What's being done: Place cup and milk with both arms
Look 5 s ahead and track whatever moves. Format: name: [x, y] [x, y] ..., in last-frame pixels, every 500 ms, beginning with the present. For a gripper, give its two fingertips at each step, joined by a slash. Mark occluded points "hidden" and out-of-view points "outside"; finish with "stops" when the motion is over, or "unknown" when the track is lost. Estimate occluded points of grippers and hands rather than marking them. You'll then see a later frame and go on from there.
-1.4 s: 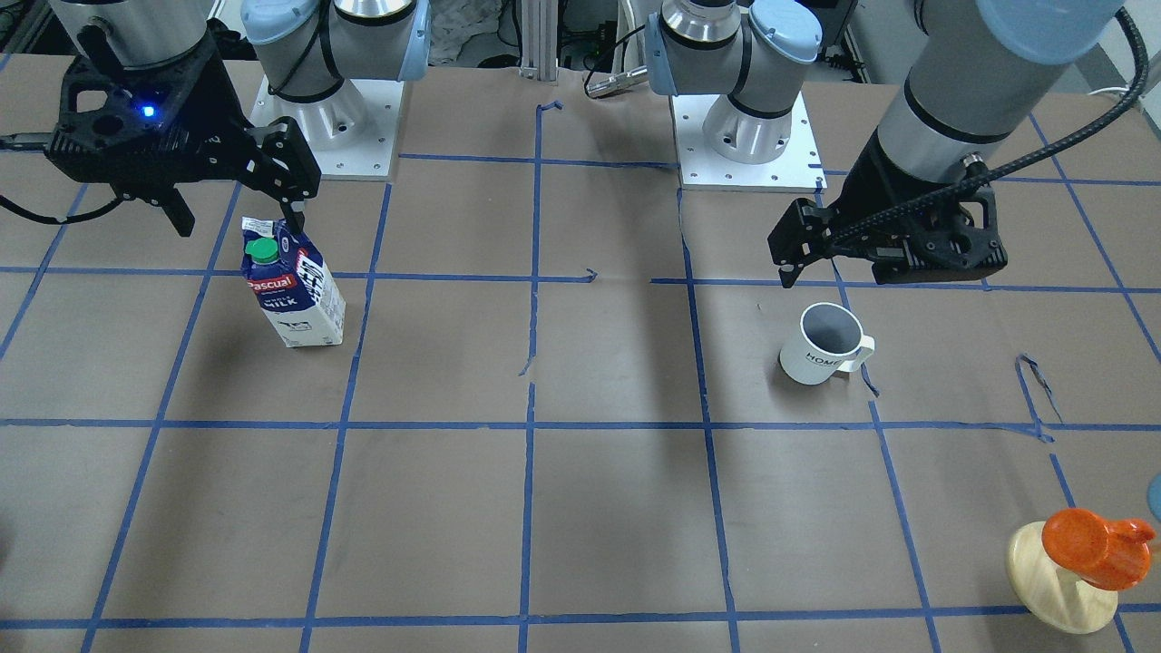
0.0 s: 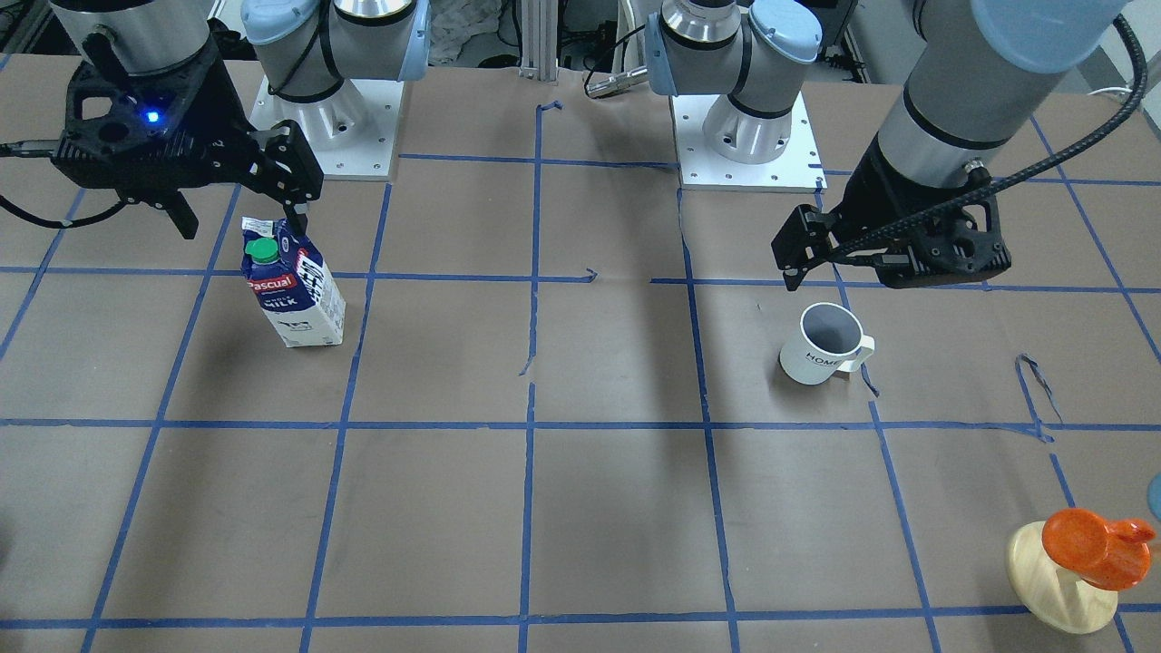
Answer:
white mug: [824, 345] [824, 345] [824, 345] [824, 345] [824, 345] [824, 345] [824, 345] [824, 345] [841, 358] [793, 385] [716, 417]
robot's left gripper: [876, 277]/[792, 285] [909, 282]/[831, 297] [936, 289]/[876, 315] [898, 288]/[846, 316] [881, 291]/[832, 320] [874, 296]/[828, 327] [861, 309]/[822, 336] [841, 322]/[831, 329] [851, 335]/[848, 337] [850, 354]/[848, 356] [746, 385]/[743, 388]

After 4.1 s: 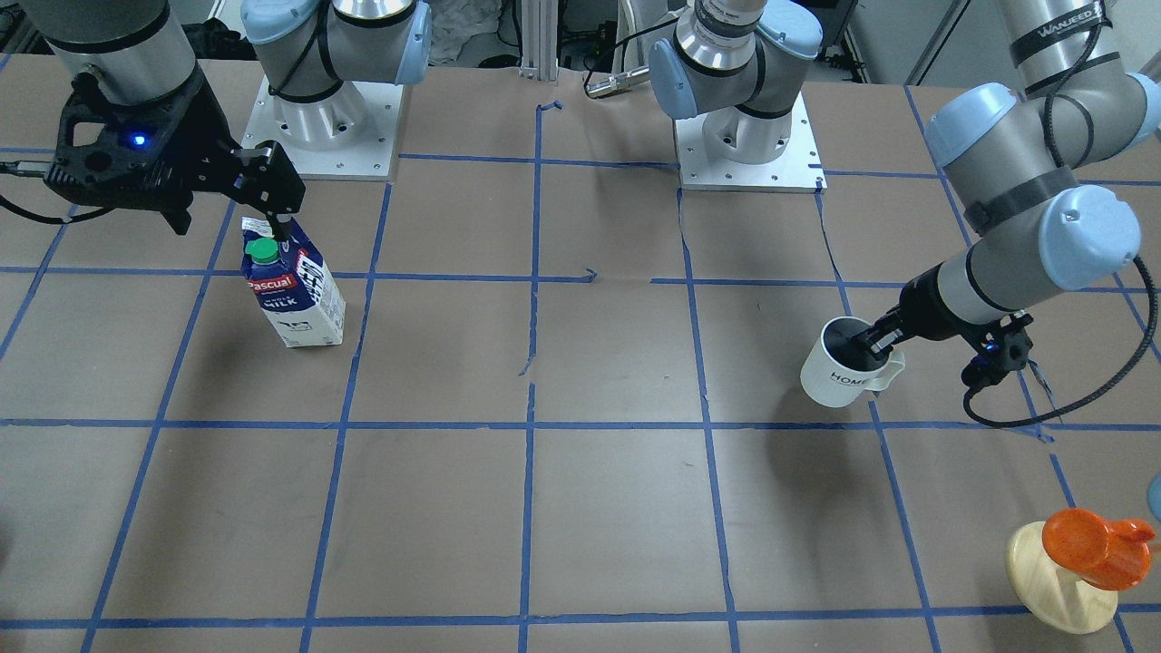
blue and white milk carton: [294, 285] [294, 285] [294, 285] [294, 285] [294, 285] [292, 291] [288, 314] [304, 350] [358, 411] [406, 448] [446, 452]
white mug: [847, 363] [770, 395] [695, 425] [638, 433] [581, 441] [541, 446] stops
robot's left gripper: [859, 340]/[857, 343] [828, 362]/[826, 365] [706, 397]/[703, 400] [591, 425]/[589, 428] [555, 417]/[552, 420] [566, 398]/[536, 436] [658, 418]/[602, 461] [812, 402]/[745, 435] [883, 356]/[809, 387] [876, 352]/[796, 371] [867, 333]/[785, 343]
robot's right gripper: [281, 232]/[189, 225] [284, 233]/[193, 227] [298, 240]/[214, 236] [292, 243]/[213, 245] [295, 243]/[224, 245] [300, 247]/[247, 249] [282, 252]/[251, 253] [273, 306]/[240, 307] [324, 369]/[289, 368] [411, 403]/[377, 401] [450, 405]/[417, 404]

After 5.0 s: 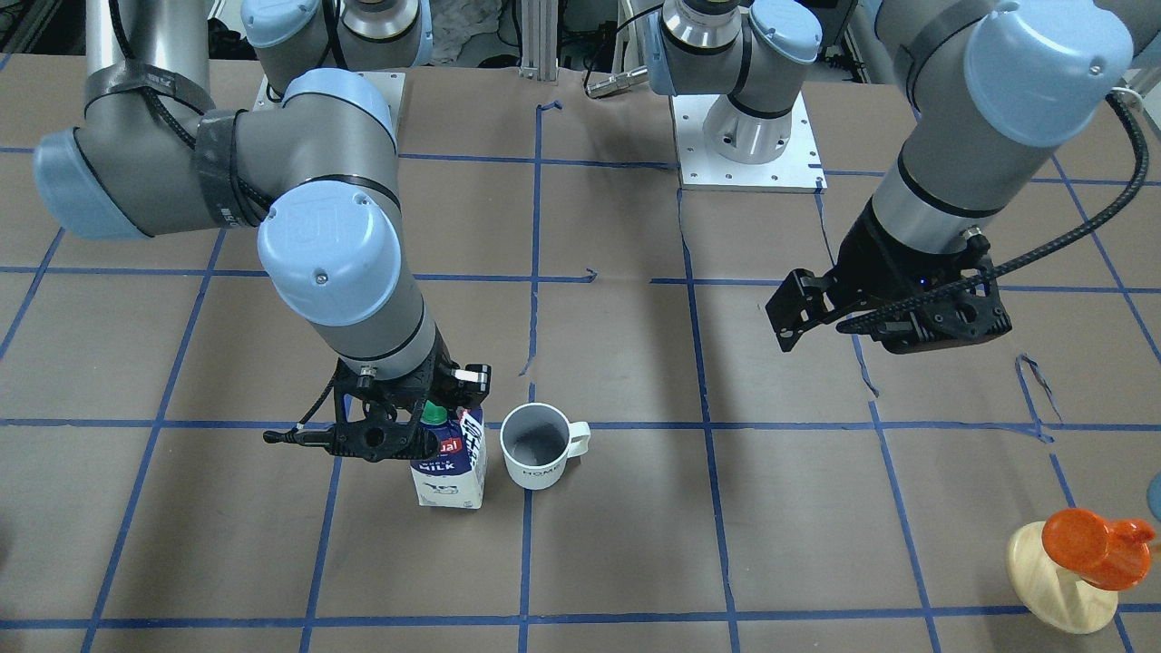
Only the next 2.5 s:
robot's left gripper: [867, 334]/[786, 345] [855, 298]/[775, 307] [859, 290]/[780, 299] [859, 286]/[778, 296] [856, 273]/[776, 281] [857, 270]/[775, 273]
robot's right gripper: [450, 405]/[417, 404] [459, 402]/[407, 401] [411, 369]/[321, 364] [346, 266]/[246, 258] [362, 258]/[262, 255] [348, 263]/[246, 259]

